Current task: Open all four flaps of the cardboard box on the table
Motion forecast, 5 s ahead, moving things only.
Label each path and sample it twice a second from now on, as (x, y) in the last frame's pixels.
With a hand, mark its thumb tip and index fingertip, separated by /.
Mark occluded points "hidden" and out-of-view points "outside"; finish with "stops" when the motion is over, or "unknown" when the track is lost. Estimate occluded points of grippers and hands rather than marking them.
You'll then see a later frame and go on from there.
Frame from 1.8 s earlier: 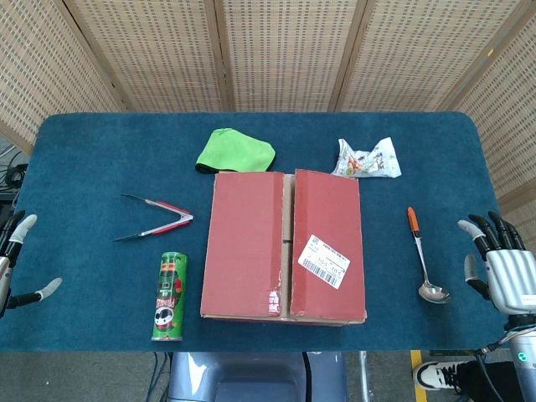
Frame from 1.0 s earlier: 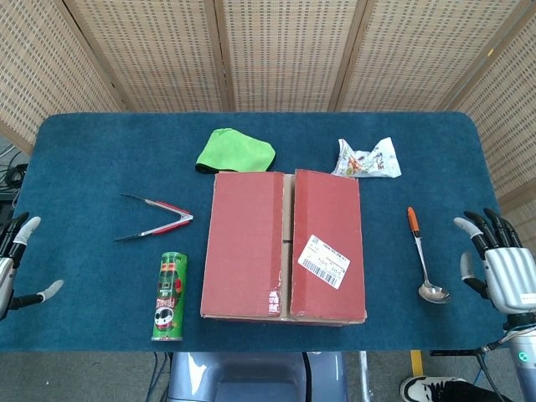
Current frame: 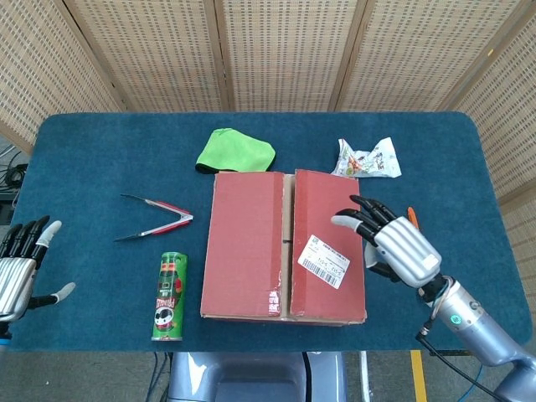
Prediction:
red cardboard box: (285, 248) (285, 248) (285, 248) (285, 248) (285, 248) (286, 248) (286, 248) (286, 248) (297, 247) (319, 248) (306, 249)
left robot hand: (75, 284)/(60, 222) (78, 284)/(64, 223) (79, 283)/(66, 222) (79, 283)/(65, 222) (79, 283)/(66, 222) (81, 282)/(68, 221) (83, 282)/(71, 220) (84, 281)/(73, 219) (82, 283)/(71, 221) (81, 284)/(69, 222) (94, 281)/(88, 217)
right robot hand: (369, 246)/(332, 219) (333, 243)/(298, 227) (314, 240)/(281, 230) (309, 240)/(280, 234) (312, 239)/(291, 241) (322, 235)/(301, 240) (341, 230)/(320, 233) (365, 218)/(344, 220) (391, 209)/(371, 208) (410, 203)/(389, 202) (419, 202)/(397, 197)

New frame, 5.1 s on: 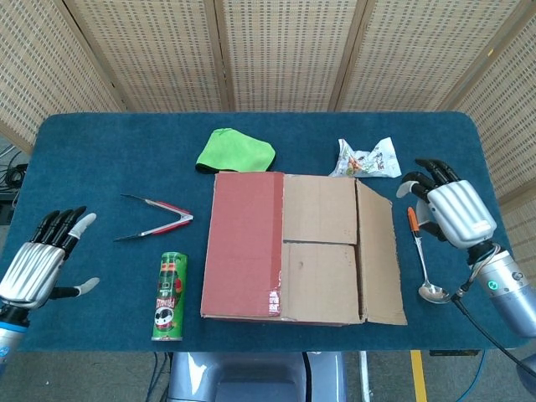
left robot hand: (98, 280)/(95, 215) (161, 278)/(171, 215) (216, 264)/(233, 227) (258, 250)/(273, 241) (280, 250)/(293, 241) (283, 250)/(293, 242) (283, 249)/(292, 240) (277, 246)/(285, 236) (272, 243)/(280, 232) (264, 237)/(274, 227) (241, 231)/(252, 220)
right robot hand: (420, 202)/(399, 196) (435, 215)/(415, 199) (445, 224)/(426, 201) (451, 225)/(432, 202) (455, 227)/(436, 203) (456, 228)/(437, 206) (457, 231)/(439, 208) (459, 235)/(442, 213) (461, 237)/(444, 214) (463, 236)/(445, 212) (457, 234)/(439, 210)

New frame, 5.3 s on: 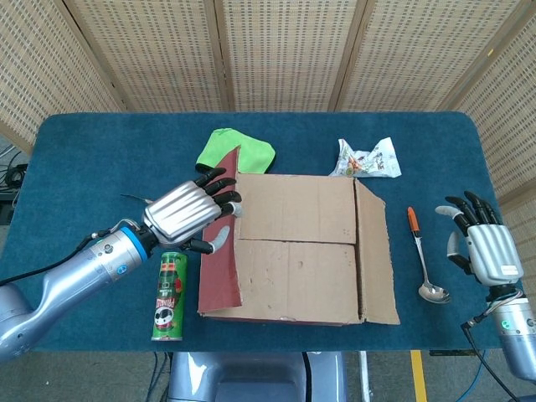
red cardboard box: (297, 249) (283, 247) (278, 250) (277, 250) (276, 250) (276, 250) (276, 250) (276, 250) (276, 250) (276, 250) (277, 242)
left robot hand: (228, 227)/(240, 215) (194, 227)/(208, 213) (162, 232)/(178, 217) (173, 241)/(191, 204) (200, 245)/(221, 193) (221, 243)/(243, 193) (236, 243)/(258, 193) (240, 240)/(260, 190) (236, 233)/(258, 178) (226, 206)/(250, 143) (234, 169)/(248, 108)
right robot hand: (454, 233)/(435, 209) (444, 232)/(426, 209) (439, 231)/(421, 208) (443, 233)/(425, 211) (447, 235)/(429, 213) (453, 236)/(435, 213) (460, 236)/(442, 213) (468, 238)/(451, 213) (473, 238)/(456, 214) (473, 238)/(456, 214) (477, 239)/(460, 214)

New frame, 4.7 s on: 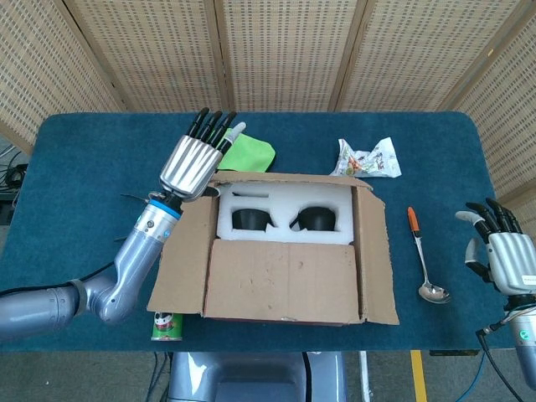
red cardboard box: (276, 250) (277, 237) (278, 226) (276, 242) stops
left robot hand: (221, 191)/(245, 124) (239, 159)/(249, 100) (240, 148)/(245, 85) (235, 149)/(245, 82) (229, 205)/(238, 166) (236, 229)/(227, 206) (236, 246)/(229, 224) (240, 257)/(232, 236) (243, 259)/(236, 240) (243, 260)/(239, 243) (240, 263)/(242, 252)
right robot hand: (472, 239)/(456, 214) (481, 239)/(463, 214) (490, 239)/(472, 214) (481, 238)/(463, 214) (472, 240)/(456, 215) (474, 242)/(456, 218) (475, 243)/(458, 218) (477, 243)/(460, 219) (478, 243)/(461, 218) (475, 242)/(458, 217) (473, 241)/(455, 216)

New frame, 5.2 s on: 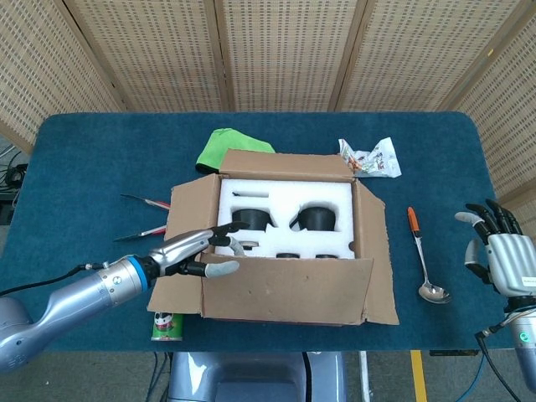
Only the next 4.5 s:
red cardboard box: (276, 244) (276, 244) (277, 255) (278, 275) (277, 269) stops
left robot hand: (238, 265)/(244, 257) (231, 286)/(241, 287) (218, 311)/(233, 318) (203, 316)/(220, 318) (201, 293)/(208, 280) (188, 269)/(184, 241) (174, 258)/(171, 216) (148, 251)/(144, 195) (115, 257)/(104, 200) (96, 264)/(80, 209)
right robot hand: (472, 240)/(455, 216) (469, 240)/(452, 215) (468, 239)/(451, 215) (469, 239)/(452, 215) (467, 239)/(449, 215) (463, 240)/(446, 215) (459, 241)/(443, 216) (457, 243)/(442, 216) (459, 245)/(447, 213) (464, 247)/(453, 214)

